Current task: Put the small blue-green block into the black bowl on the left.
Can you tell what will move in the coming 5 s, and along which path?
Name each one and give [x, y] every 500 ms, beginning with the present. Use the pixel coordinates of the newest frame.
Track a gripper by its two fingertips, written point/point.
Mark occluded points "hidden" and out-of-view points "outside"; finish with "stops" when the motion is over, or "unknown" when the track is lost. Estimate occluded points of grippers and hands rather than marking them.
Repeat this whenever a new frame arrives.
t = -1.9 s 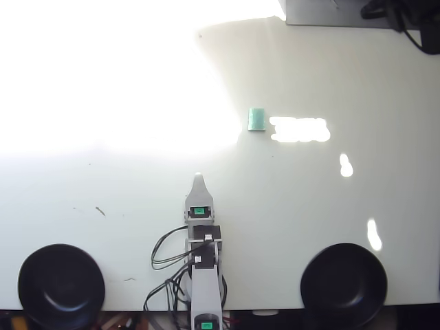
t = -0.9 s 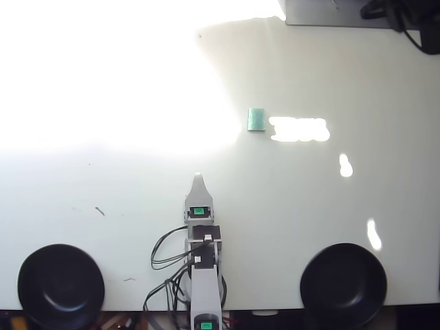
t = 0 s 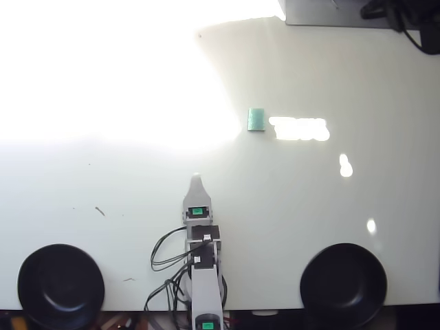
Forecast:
small blue-green block: [256, 120] [256, 120] [256, 120] [256, 120] [256, 120] [256, 120] [256, 120] [256, 120] [239, 119] [205, 123] [121, 168]
gripper: [197, 169]/[196, 191] [196, 169]/[195, 192] [195, 169]/[195, 191] [191, 153]/[200, 173] [211, 140]/[228, 160] [227, 125]/[248, 144] [243, 110]/[265, 130] [243, 100]/[263, 118] [247, 103]/[257, 111] [192, 104]/[202, 108] [91, 163]/[103, 159]

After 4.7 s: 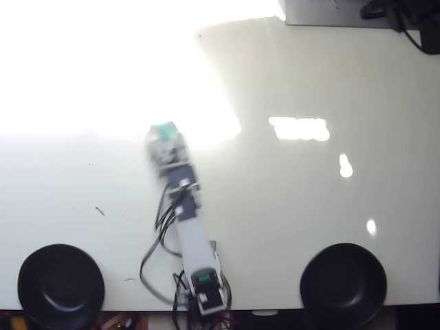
small blue-green block: [164, 130] [91, 193] [67, 265] [54, 291] [50, 293] stops
gripper: [147, 119]/[158, 121] [69, 193]/[79, 186] [47, 274]/[53, 262] [34, 304]/[38, 291] [31, 313]/[39, 284] [48, 242]/[70, 221] [130, 159]/[145, 170] [210, 158]/[207, 181] [210, 170]/[207, 193] [197, 171]/[198, 194] [197, 171]/[198, 194]

